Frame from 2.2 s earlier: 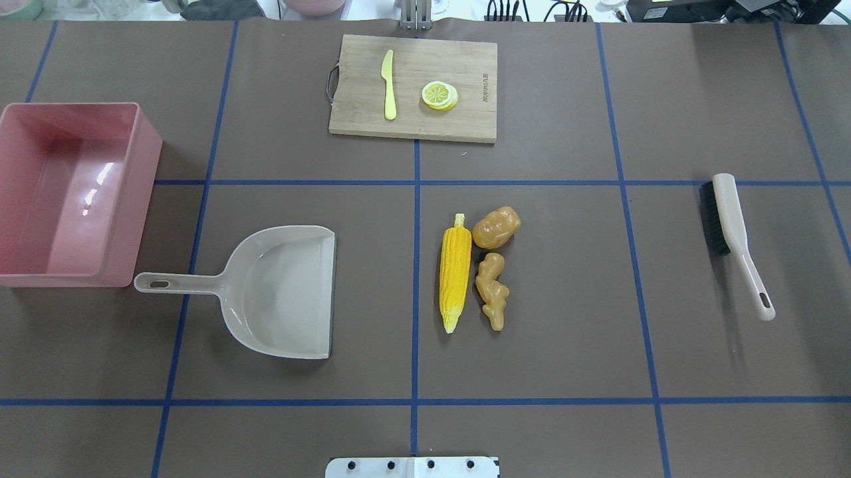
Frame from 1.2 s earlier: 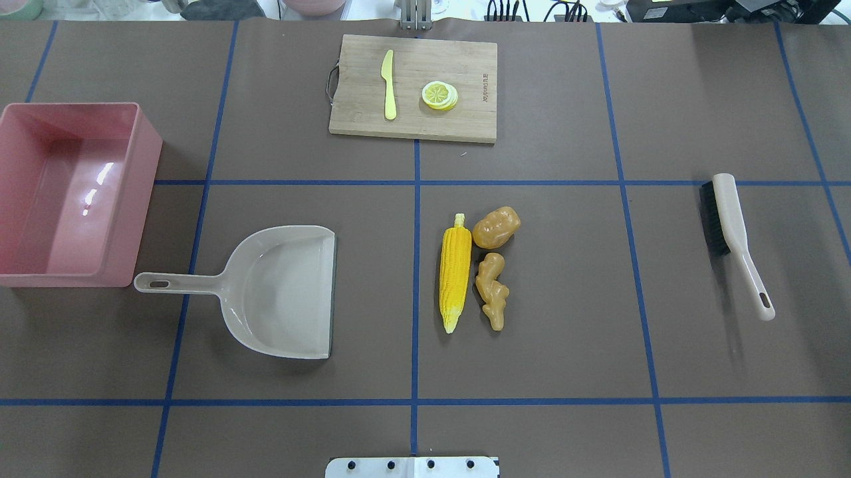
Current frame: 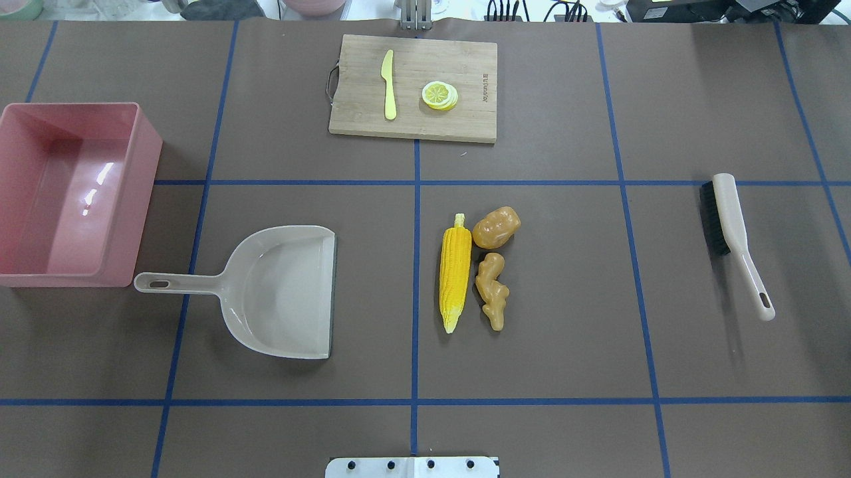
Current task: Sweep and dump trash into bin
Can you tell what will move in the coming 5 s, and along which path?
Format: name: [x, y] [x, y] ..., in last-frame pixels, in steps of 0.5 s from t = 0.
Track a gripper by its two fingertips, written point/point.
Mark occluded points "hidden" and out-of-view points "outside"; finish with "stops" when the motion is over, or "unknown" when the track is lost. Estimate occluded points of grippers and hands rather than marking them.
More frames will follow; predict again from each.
robot's left gripper: outside outside outside [1, 115]/[43, 145] [127, 163]/[149, 207] [186, 211]/[198, 261] [175, 238]/[182, 290] [192, 260]/[195, 314] [197, 267]/[194, 321] stops
robot's right gripper: outside outside outside [797, 228]/[850, 231] [757, 258]/[813, 259] [754, 270]/[809, 270] [741, 282]/[795, 282] [732, 292]/[784, 291] [731, 295]/[774, 294] [742, 297]/[759, 296] [740, 295]/[755, 295]

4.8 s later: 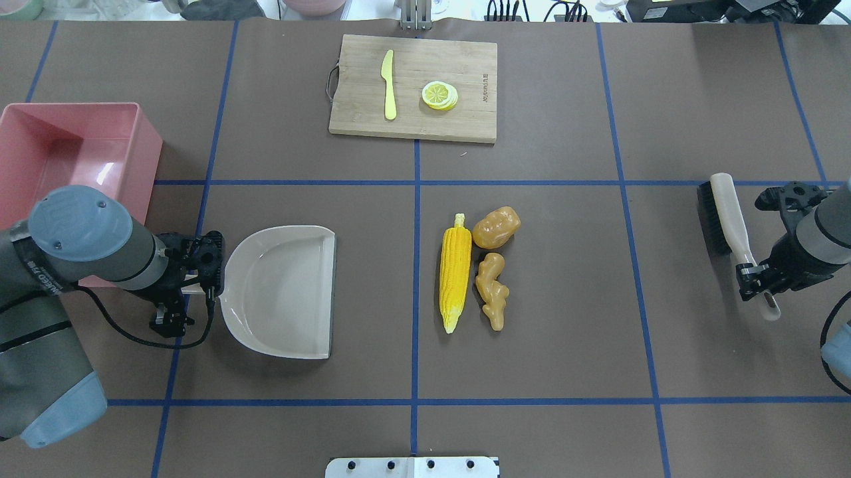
beige dustpan: [266, 291] [265, 290] [259, 284] [243, 262] [252, 245] [298, 241] [343, 236] [358, 251] [367, 260] [372, 262] [374, 264]
beige brush with black bristles: [733, 236] [721, 226] [693, 207] [667, 192] [660, 192] [666, 195] [671, 199] [655, 192] [621, 217] [578, 244] [548, 235]
robot's left gripper: [193, 273]/[190, 323] [195, 276]/[192, 322] [193, 290]/[192, 308] [168, 268]/[166, 285] [177, 250]/[176, 267] [220, 224]/[220, 241] [266, 238]/[265, 255] [285, 253]/[284, 269] [291, 260]/[291, 277] [300, 260]/[300, 277] [302, 263]/[301, 279]
robot's right gripper: [742, 297]/[757, 296] [731, 289]/[746, 288] [703, 270]/[717, 268] [674, 255]/[687, 253] [671, 253]/[684, 251] [694, 265]/[707, 262] [692, 264]/[703, 261] [670, 254]/[682, 253] [628, 278]/[640, 280] [592, 328]/[602, 330] [551, 299]/[561, 301]

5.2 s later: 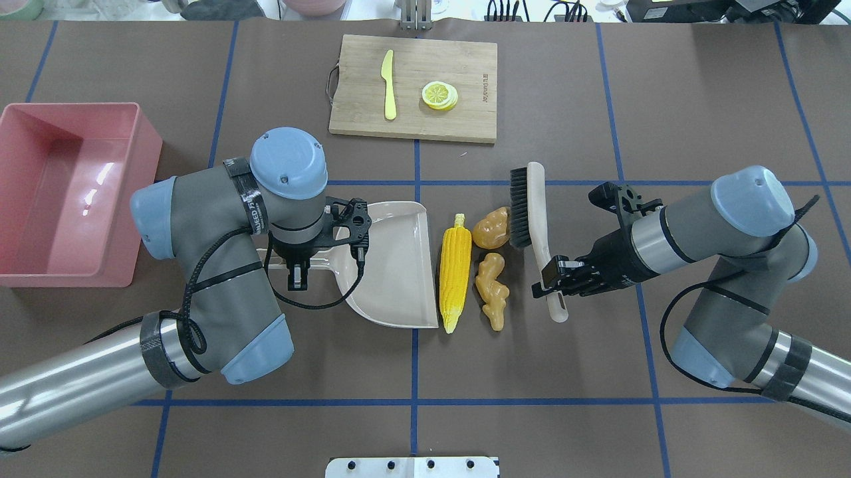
beige brush with black bristles: [536, 231] [538, 233] [543, 240] [542, 257] [536, 277] [523, 290] [498, 290] [472, 291] [452, 292] [433, 293] [473, 257]
yellow corn cob: [455, 274] [453, 274] [453, 274] [453, 274] [453, 274] [447, 273] [427, 273] [408, 272] [396, 277] stops
brown potato: [495, 228] [490, 227] [491, 227] [490, 227] [490, 226] [488, 224] [483, 220] [478, 216] stops
tan ginger root: [492, 291] [492, 291] [492, 291] [492, 291] [492, 291] [485, 290] [464, 288] [443, 286] [427, 284] [411, 282] [418, 276]
robot's right gripper: [535, 294]/[546, 296] [537, 292]/[547, 295] [541, 301]/[552, 303] [545, 321]/[555, 323] [541, 345]/[552, 347] [531, 358]/[542, 359] [510, 362]/[522, 363] [472, 355]/[485, 356] [446, 359]/[459, 360] [423, 361]/[437, 362] [428, 337]/[442, 339]

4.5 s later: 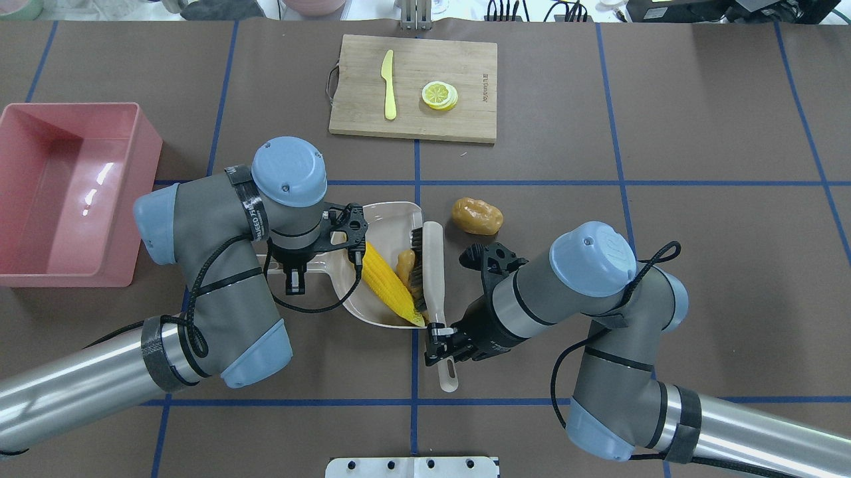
beige brush with black bristles: [432, 293] [475, 256] [517, 218] [537, 205] [538, 213] [538, 222] [523, 233] [493, 248] [472, 258] [457, 265] [443, 267]
yellow corn cob: [386, 283] [390, 278] [395, 273] [398, 271] [398, 270] [399, 270] [399, 270] [399, 270] [395, 272] stops
brown potato: [476, 216] [476, 216] [476, 216] [476, 216] [476, 216] [476, 216] [466, 219] [446, 224] [430, 225] [415, 224] [401, 220]
tan ginger root: [411, 281] [418, 276] [426, 270] [429, 267] [429, 267] [429, 267] [430, 267] [431, 266] [428, 267] [422, 269] [416, 267]
robot's right gripper: [422, 361]/[436, 362] [430, 335]/[444, 337] [505, 272]/[518, 276] [553, 282]/[565, 284] [549, 307]/[560, 304] [570, 278]/[579, 275] [548, 302]/[557, 299] [511, 313]/[522, 310] [488, 324]/[500, 321] [473, 330]/[485, 327] [458, 332]/[471, 329]

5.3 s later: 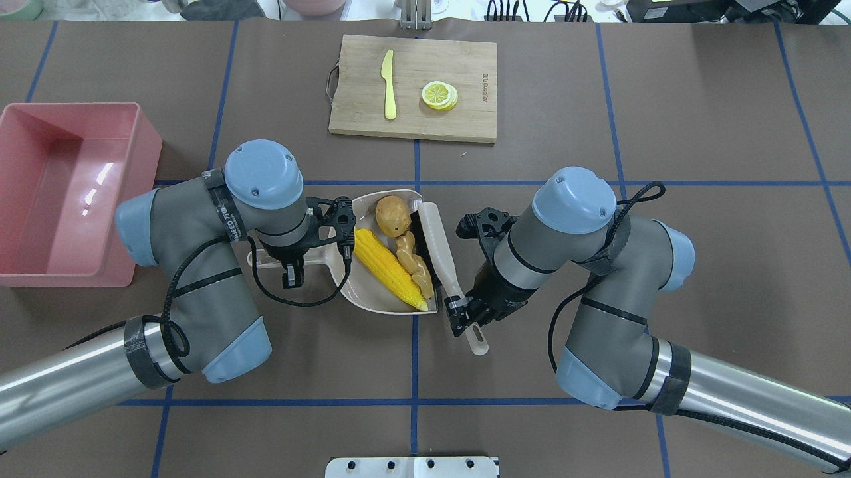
beige dustpan: [371, 252] [369, 239] [362, 217] [360, 207] [354, 189] [349, 171] [325, 146] [241, 100] [154, 78] [67, 57] [5, 79]
beige brush with black bristles: [440, 267] [438, 267] [442, 263] [452, 254] [509, 210] [567, 166] [628, 150] [712, 170] [726, 191] [740, 212] [732, 221]
yellow corn cob: [387, 267] [383, 255] [376, 232] [376, 223] [371, 205] [366, 187] [344, 162] [261, 113] [174, 87] [86, 61] [17, 89]
brown potato: [392, 216] [385, 207] [380, 185] [376, 175] [367, 157] [357, 138] [330, 112] [238, 64] [144, 40] [49, 15] [1, 36]
tan ginger root: [414, 263] [410, 251] [412, 230] [413, 222] [408, 202] [403, 181] [380, 152] [296, 94] [208, 64] [120, 33] [41, 58]
robot's left gripper: [300, 259]/[300, 275] [298, 248]/[299, 264] [293, 228]/[294, 244] [293, 223]/[294, 239] [295, 223]/[297, 239] [293, 207]/[296, 223] [253, 172]/[257, 188] [187, 141]/[192, 156] [96, 109]/[102, 124] [4, 119]/[13, 134] outside
robot's right gripper: [455, 332]/[467, 330] [451, 334]/[464, 332] [456, 332]/[470, 330] [462, 324]/[477, 322] [470, 312]/[485, 310] [532, 258]/[548, 258] [654, 205]/[671, 207] [727, 240]/[743, 240] [744, 257]/[759, 257] [750, 273]/[764, 273] [742, 282]/[756, 281]

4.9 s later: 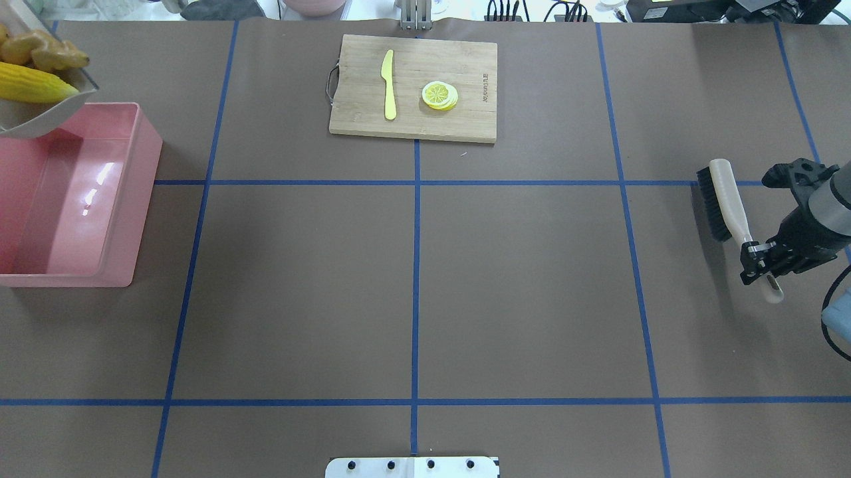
beige dustpan: [5, 73] [3, 118] [3, 144] [3, 162] [3, 173] [3, 181] [3, 191] [4, 201] [4, 201] [5, 211] [6, 225]
beige brush with black bristles: [733, 220] [725, 228] [727, 239] stops
yellow corn cob: [19, 82] [4, 128] [2, 165] [1, 190] [2, 205] [3, 216] [3, 225] [3, 234] [7, 213] [20, 205] [36, 202]
brown potato: [1, 36] hidden hidden hidden hidden hidden hidden [0, 177] [5, 164] [23, 159] [44, 157]
tan ginger root: [47, 52] [10, 95] [4, 131] [3, 154] [6, 172] [12, 187] [18, 199] [23, 211] [73, 209] [91, 207] [99, 205]
robot's right gripper: [743, 281]/[757, 281] [738, 282]/[753, 281] [721, 275]/[762, 274] [718, 260]/[768, 259] [751, 214]/[802, 213] [827, 186]/outside outside outside outside outside outside

